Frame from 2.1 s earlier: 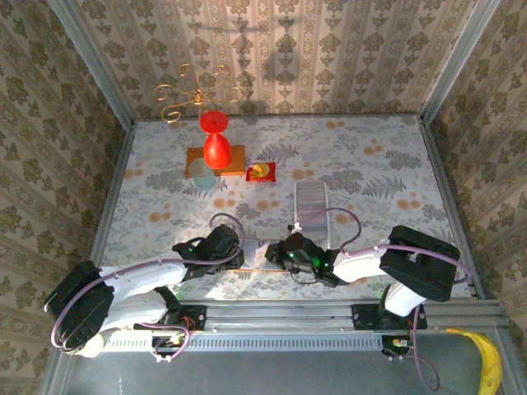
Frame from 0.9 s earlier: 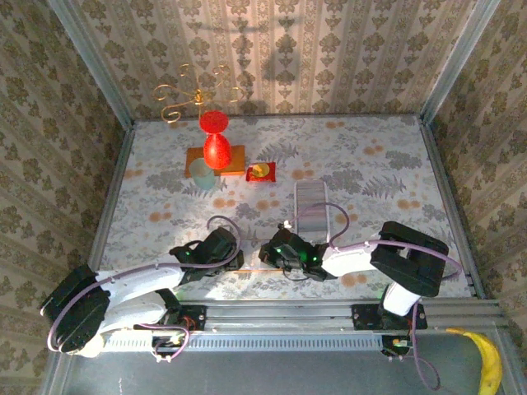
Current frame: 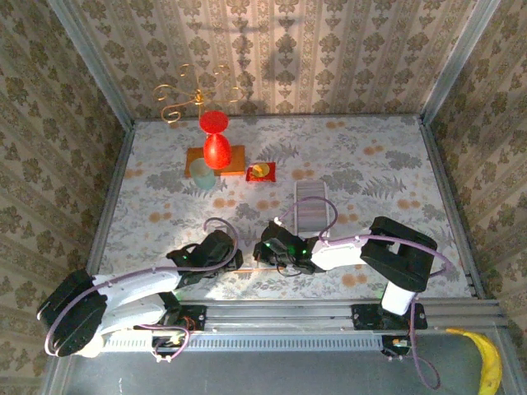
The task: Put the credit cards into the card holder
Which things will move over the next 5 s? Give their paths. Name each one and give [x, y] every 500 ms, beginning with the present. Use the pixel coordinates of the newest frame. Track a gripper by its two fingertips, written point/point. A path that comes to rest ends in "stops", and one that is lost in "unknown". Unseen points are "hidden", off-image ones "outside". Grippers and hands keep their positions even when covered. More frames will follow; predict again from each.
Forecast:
robot's right gripper: [257, 253]/[257, 253] [255, 253]/[255, 253] [252, 254]/[256, 255] [264, 254]/[271, 255] [271, 257]/[280, 258] [267, 259]/[277, 260] [263, 258]/[275, 260] [256, 257]/[267, 259] [252, 254]/[263, 256] [267, 257]/[279, 258] [262, 258]/[275, 259]

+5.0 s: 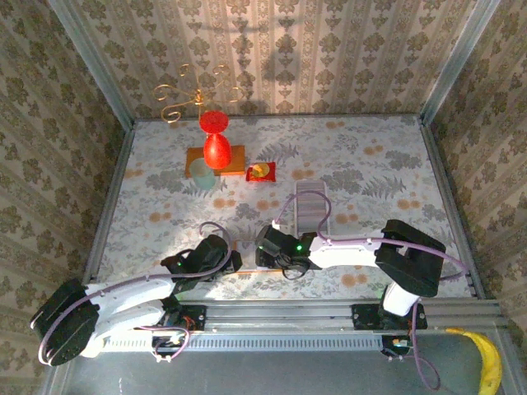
robot's left gripper: [233, 259]/[240, 258] [233, 260]/[239, 259] [233, 260]/[239, 259] [232, 260]/[239, 259] [228, 261]/[235, 260] [222, 259]/[230, 257] [223, 256]/[234, 254] [228, 259]/[241, 259] stops
robot's right gripper: [262, 258]/[275, 259] [251, 256]/[265, 258] [245, 253]/[257, 255] [240, 251]/[252, 254] [233, 249]/[244, 253] [240, 237]/[252, 239] [285, 236]/[294, 217] [312, 241]/[313, 219] [311, 236]/[310, 221] [310, 233]/[309, 226] [313, 231]/[311, 225]

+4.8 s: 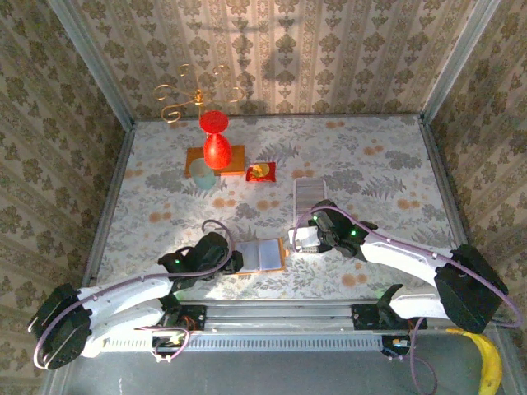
white credit card: hidden hidden hidden hidden hidden [302, 219] [294, 227] [280, 239] [268, 250] stops
robot's right gripper: [312, 232]/[311, 226] [313, 238]/[309, 218] [309, 231]/[308, 222] [310, 229]/[309, 226] [312, 229]/[312, 229] [312, 222]/[312, 222] [294, 227]/[294, 227] [275, 244]/[275, 244] [270, 248]/[270, 248] stops

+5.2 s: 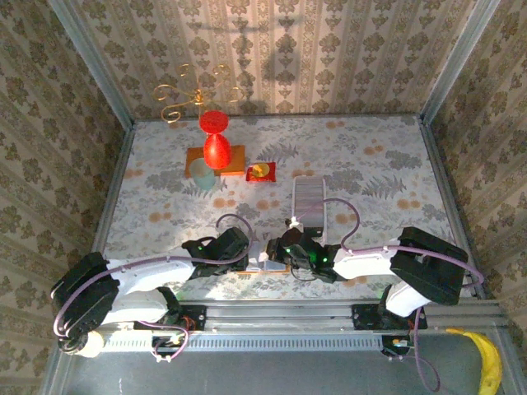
white credit card: [264, 251] [263, 252] [263, 256] [262, 256] [260, 256] [260, 256] [259, 256] [257, 256] stops
robot's right gripper: [269, 247]/[269, 247] [268, 248]/[268, 248] [269, 255]/[269, 255] [270, 256]/[270, 256] [267, 255]/[267, 255] [266, 256]/[266, 256] [265, 257]/[265, 257] [264, 257]/[264, 257] [259, 260]/[265, 262] [269, 263]/[273, 264] [266, 263]/[267, 263]

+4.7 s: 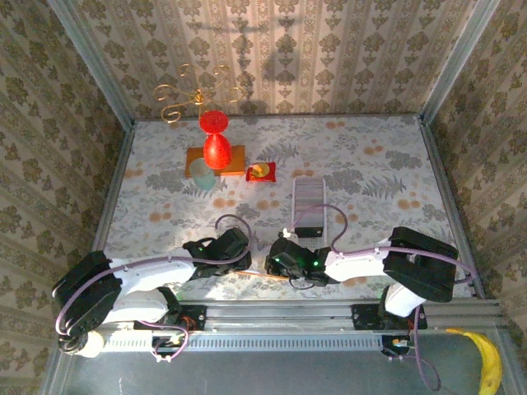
white credit card: [254, 257] [254, 257] [253, 257] [251, 257] [250, 258] [250, 258] [251, 258] [251, 258] [246, 258] stops
robot's left gripper: [238, 259]/[247, 258] [236, 259]/[248, 257] [235, 259]/[248, 256] [235, 259]/[249, 256] [235, 259]/[248, 256] [236, 259]/[247, 256] [242, 256]/[251, 253] [246, 257]/[247, 257] [236, 257]/[237, 257] stops
robot's right gripper: [269, 263]/[270, 264] [265, 263]/[266, 263] [269, 261]/[269, 261] [260, 261]/[260, 261] [266, 258]/[268, 258] [272, 262]/[272, 262] [272, 261]/[272, 261] [274, 261]/[276, 261] [279, 249]/[292, 249] [278, 253]/[286, 252] [280, 252]/[280, 252]

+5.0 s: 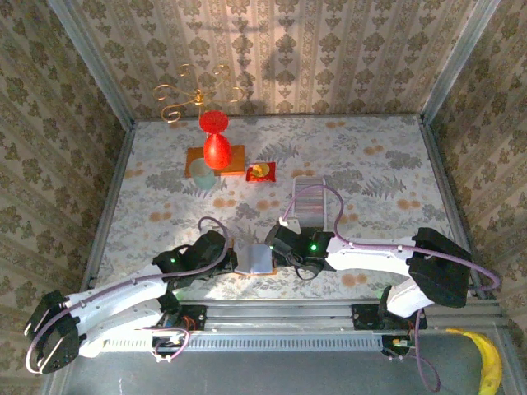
robot's left gripper: [235, 258]/[235, 258] [238, 259]/[249, 259] [259, 253]/[264, 253] [262, 257]/[264, 257] [256, 261]/[256, 261] [253, 263]/[253, 263] [254, 263]/[254, 263] [254, 263]/[255, 263] [254, 263]/[254, 263] [246, 262]/[246, 262] [220, 258]/[225, 256]
robot's right gripper: [280, 252]/[280, 252] [273, 254]/[273, 254] [281, 254]/[281, 254] [286, 254]/[286, 254] [286, 254]/[286, 254] [282, 255]/[282, 255] [270, 257]/[270, 257] [265, 257]/[265, 257] [262, 258]/[262, 258] stops

